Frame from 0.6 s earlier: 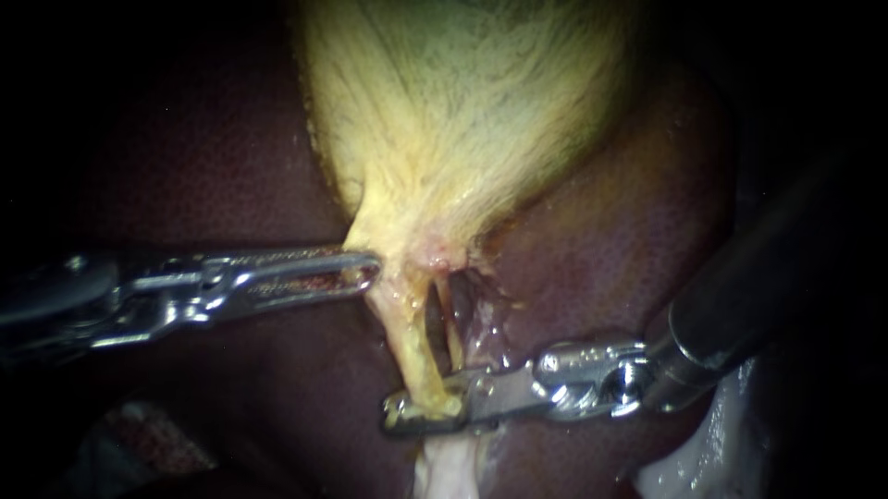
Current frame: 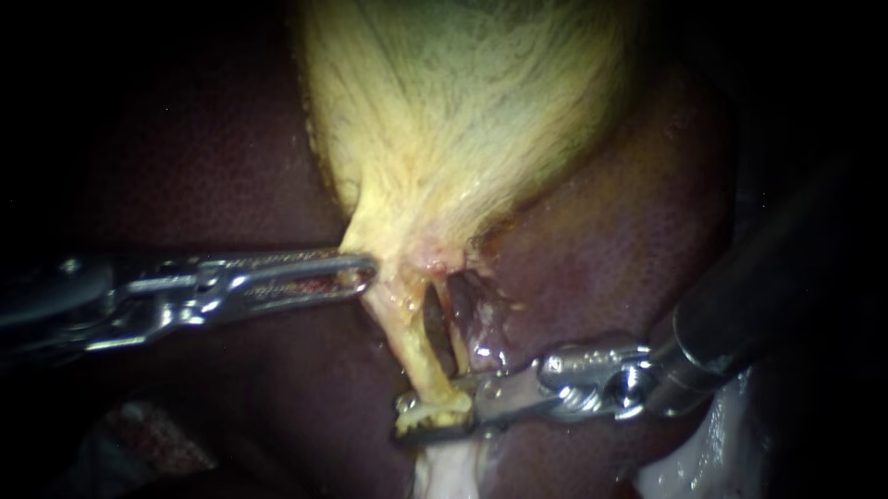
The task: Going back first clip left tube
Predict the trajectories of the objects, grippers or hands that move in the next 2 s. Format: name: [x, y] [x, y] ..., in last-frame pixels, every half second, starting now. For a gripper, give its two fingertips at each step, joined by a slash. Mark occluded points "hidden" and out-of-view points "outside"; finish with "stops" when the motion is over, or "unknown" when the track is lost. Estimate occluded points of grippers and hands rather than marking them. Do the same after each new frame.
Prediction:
pale plastic surgical clip: [433, 409] [427, 392] [422, 387] stops
right gripper: [400, 402]/[397, 437] [410, 367]/[400, 439] [431, 335]/[425, 417] [474, 308]/[475, 395] [523, 284]/[525, 375]

